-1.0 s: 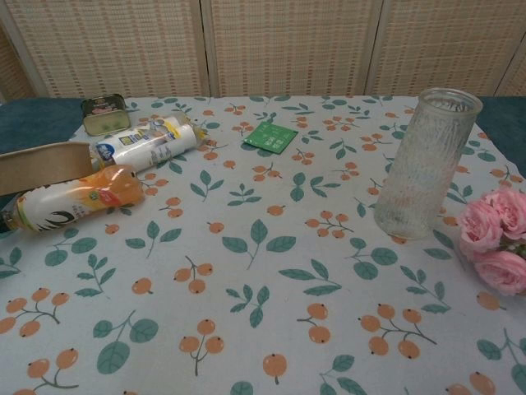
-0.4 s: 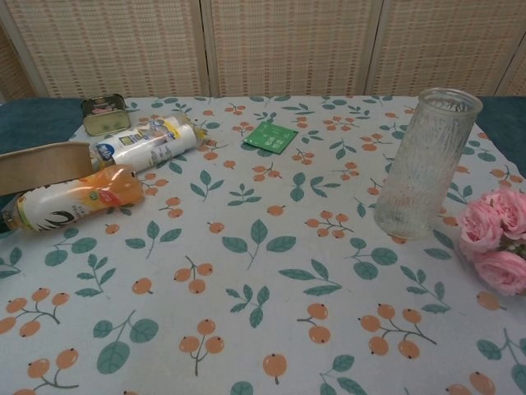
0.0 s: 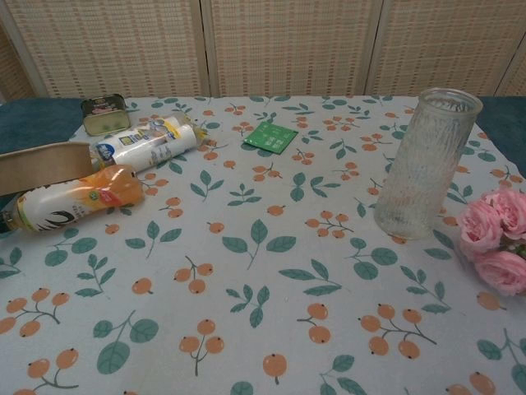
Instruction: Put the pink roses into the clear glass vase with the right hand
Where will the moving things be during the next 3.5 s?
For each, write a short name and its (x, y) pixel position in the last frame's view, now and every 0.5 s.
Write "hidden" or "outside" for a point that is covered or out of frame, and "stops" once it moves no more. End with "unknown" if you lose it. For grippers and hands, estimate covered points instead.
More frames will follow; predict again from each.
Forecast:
pink rose bouquet: (498, 241) (498, 240) (495, 224) (500, 112) (481, 12) (446, 21) (455, 43) (454, 50)

